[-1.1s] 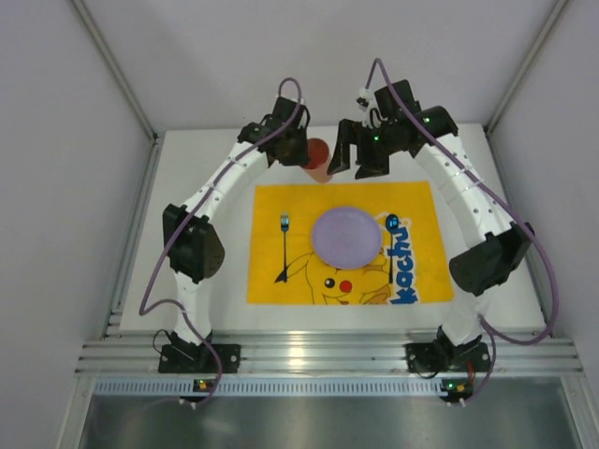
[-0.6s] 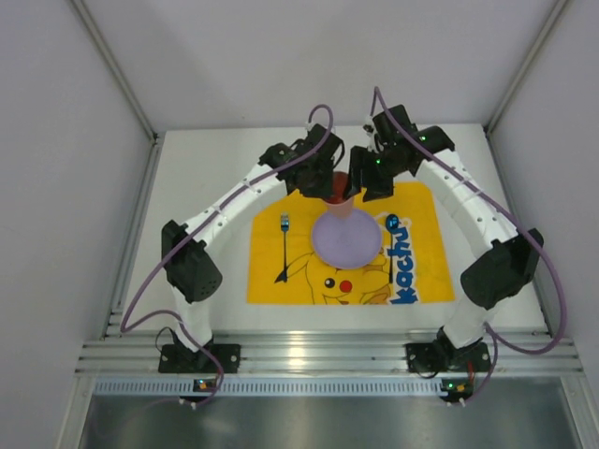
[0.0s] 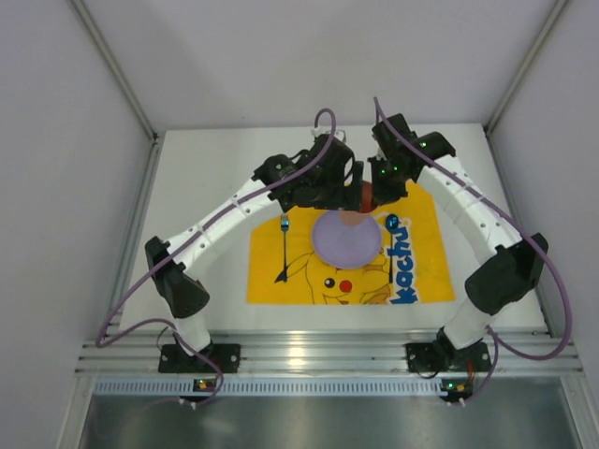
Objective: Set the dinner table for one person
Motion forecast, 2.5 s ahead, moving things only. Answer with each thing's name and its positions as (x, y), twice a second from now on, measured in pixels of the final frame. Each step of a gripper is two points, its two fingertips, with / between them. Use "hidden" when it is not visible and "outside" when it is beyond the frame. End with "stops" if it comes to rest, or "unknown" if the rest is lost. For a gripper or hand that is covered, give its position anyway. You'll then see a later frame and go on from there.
pink plastic cup: (357, 203) (391, 181) (402, 190) stops
robot's left gripper: (321, 202)/(357, 204) (282, 200)/(320, 200) (264, 208)/(301, 205) (265, 210)/(301, 208) (259, 205)/(296, 201) (230, 229)/(265, 227)
robot's right gripper: (375, 203)/(376, 203) (412, 181)/(414, 181) (417, 193)/(419, 193) (406, 187)/(431, 192) (417, 153)/(452, 164) (410, 256)/(435, 265)

